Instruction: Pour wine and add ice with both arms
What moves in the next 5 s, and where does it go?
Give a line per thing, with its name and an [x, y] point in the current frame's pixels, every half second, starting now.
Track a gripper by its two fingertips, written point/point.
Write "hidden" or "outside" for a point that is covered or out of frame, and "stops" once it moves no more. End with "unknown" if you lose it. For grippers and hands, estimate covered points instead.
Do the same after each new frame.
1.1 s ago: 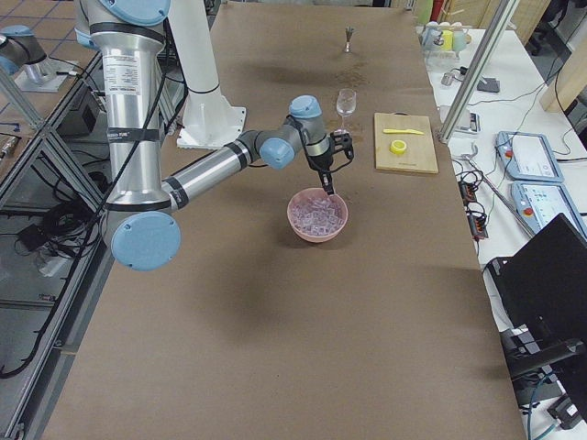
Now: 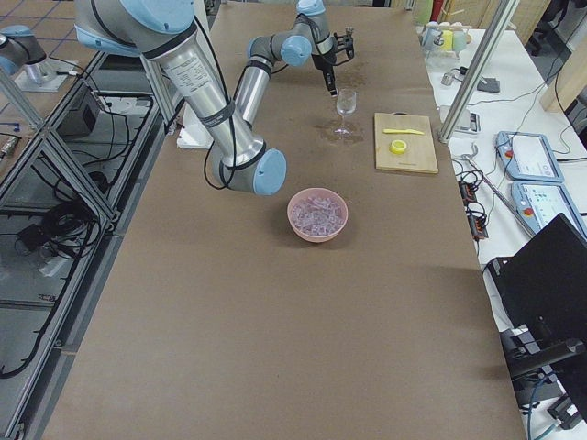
clear ice cube: [334, 96] [341, 93] [348, 90] [349, 91] hidden hidden hidden hidden [346, 108] stops
robot's right gripper: [333, 92]/[334, 97] [345, 84]/[346, 88] [346, 86]/[347, 90] [348, 85]/[349, 91] [349, 77]/[351, 90] [368, 95]/[373, 112] [372, 167]/[383, 190] [334, 250]/[343, 279] [312, 281]/[315, 314] [312, 285]/[314, 318] [316, 285]/[318, 318]

